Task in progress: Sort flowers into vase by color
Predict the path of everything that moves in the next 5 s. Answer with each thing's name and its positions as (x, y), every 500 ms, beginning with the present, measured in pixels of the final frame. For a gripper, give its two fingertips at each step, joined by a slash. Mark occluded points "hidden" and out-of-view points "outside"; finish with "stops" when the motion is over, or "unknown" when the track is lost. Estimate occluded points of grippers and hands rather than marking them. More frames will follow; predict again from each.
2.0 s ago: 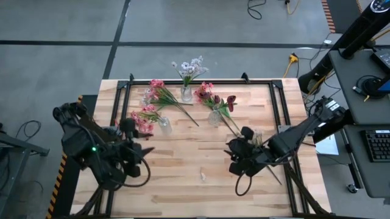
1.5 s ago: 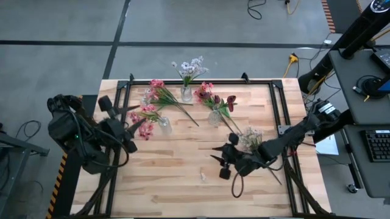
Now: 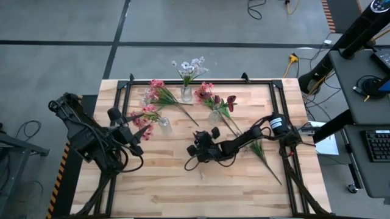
bright pink flower bouquet: (166, 98) (166, 98) (166, 98) (166, 98) (166, 98) (168, 100) (170, 102) (173, 107) (176, 111) stops
pale lavender flower bouquet: (161, 100) (161, 100) (161, 100) (161, 100) (161, 101) (162, 103) (164, 104) (167, 109) (171, 113) stops
robot's left gripper: (144, 115)/(149, 124) (145, 116)/(150, 125) (145, 116)/(149, 125) (145, 116)/(149, 125) (145, 116)/(149, 125) (145, 116)/(149, 125) (145, 116)/(149, 125) (145, 116)/(150, 125) (145, 116)/(150, 125) (146, 123)/(150, 132) (146, 126)/(148, 137)
robot's right gripper: (193, 132)/(195, 131) (186, 126)/(188, 125) (189, 118)/(191, 118) (190, 119)/(192, 118) (190, 121)/(192, 120) (189, 124)/(191, 123) (192, 128)/(192, 128) (195, 135)/(195, 135) (200, 141)/(200, 141) (200, 142)/(200, 142) (189, 137)/(194, 132)

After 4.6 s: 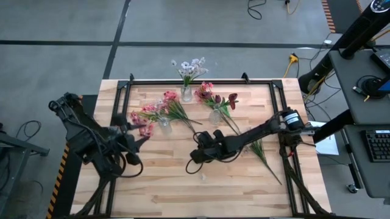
bright pink flower bouquet: (177, 111) (177, 111) (175, 111) (174, 111) (173, 110) (173, 106) (171, 93) (169, 81) (170, 87) (178, 119) (185, 151)
robot's left gripper: (147, 126)/(150, 135) (145, 125)/(148, 136) (144, 123)/(146, 134) (144, 123)/(146, 134) (144, 123)/(146, 134) (144, 124)/(147, 134) (144, 122)/(147, 133) (141, 117)/(144, 128) (139, 111)/(144, 123) (157, 143)/(161, 155) (186, 184)/(184, 196)
robot's right gripper: (198, 143)/(199, 142) (190, 135)/(195, 130) (191, 133)/(194, 130) (193, 130)/(194, 130) (191, 128)/(191, 128) (193, 126)/(193, 126) (195, 119)/(195, 119) (194, 113)/(195, 113) (201, 107)/(201, 106) (201, 127)/(201, 127) (210, 147)/(210, 147)

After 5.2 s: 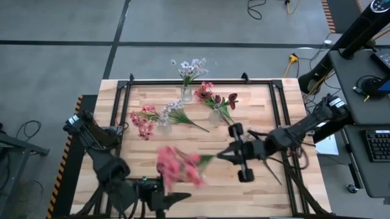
bright pink flower bouquet: (188, 164) (192, 181) (192, 190) (185, 185) (181, 175) (179, 166) (175, 144) (171, 123) (173, 125) (169, 120) (167, 117)
robot's left gripper: (194, 181)/(193, 193) (210, 167)/(210, 180) (214, 163)/(213, 176) (214, 167)/(213, 173) (214, 166)/(214, 166) (205, 153)/(205, 153) (186, 130)/(186, 130) (179, 118)/(179, 118) (175, 114)/(175, 114) (171, 114)/(171, 114) (168, 112)/(168, 112)
robot's right gripper: (218, 156)/(218, 156) (221, 170)/(221, 169) (216, 170)/(216, 170) (212, 164)/(212, 164) (212, 165)/(211, 159) (209, 153)/(210, 142) (208, 153)/(209, 140) stops

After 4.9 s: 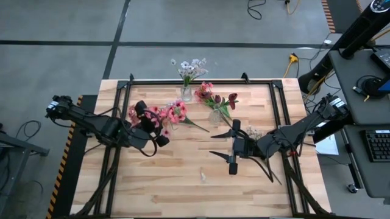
bright pink flower bouquet: (168, 117) (167, 117) (164, 113) (163, 109) (162, 108) (161, 107) (161, 106) (162, 108) (164, 110) (165, 112) (168, 115)
robot's left gripper: (169, 112)/(169, 112) (168, 112)/(168, 112) (166, 111)/(166, 111) (166, 109)/(166, 109) (166, 108)/(166, 108) stops

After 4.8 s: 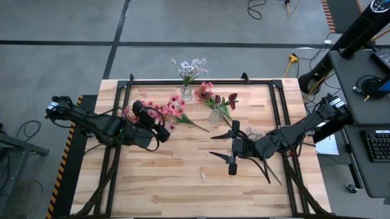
bright pink flower bouquet: (166, 114) (170, 117) (179, 121) (189, 124) (200, 134) (213, 143) stops
robot's left gripper: (164, 107)/(169, 113) (163, 106)/(170, 113) (163, 106)/(171, 114) (164, 107)/(172, 115) (167, 112)/(173, 119) (168, 111)/(174, 119) (169, 113)/(173, 122) (180, 121)/(183, 132) (193, 146)/(194, 156) (200, 148)/(201, 156) (194, 150)/(195, 159)
robot's right gripper: (209, 151)/(210, 138) (208, 152)/(210, 139) (201, 153)/(203, 141) (188, 130)/(191, 120) (190, 126)/(193, 117) (200, 139)/(202, 129) (206, 149)/(207, 139) (215, 151)/(216, 140) (226, 155)/(226, 144) stops

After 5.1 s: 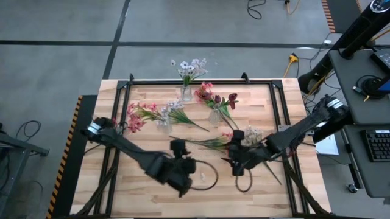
bright pink flower bouquet: (214, 144) (214, 144) (214, 144) (216, 145) (219, 141) (220, 135) (222, 128) (214, 127) (211, 116) (195, 102) (185, 99)
robot's left gripper: (190, 152)/(191, 161) (176, 155)/(177, 165) (167, 145)/(169, 155) (159, 136)/(161, 146) (151, 124)/(154, 135) (142, 112)/(147, 123) (140, 110)/(144, 121) (138, 108)/(142, 119) stops
robot's right gripper: (221, 157)/(221, 146) (209, 148)/(212, 137) (208, 149)/(210, 139) (210, 146)/(210, 144) (216, 146)/(216, 145) (217, 135)/(217, 134) (212, 131)/(211, 130) (205, 132)/(204, 132) (202, 116)/(201, 116) (186, 107)/(185, 108) (179, 101)/(178, 101)

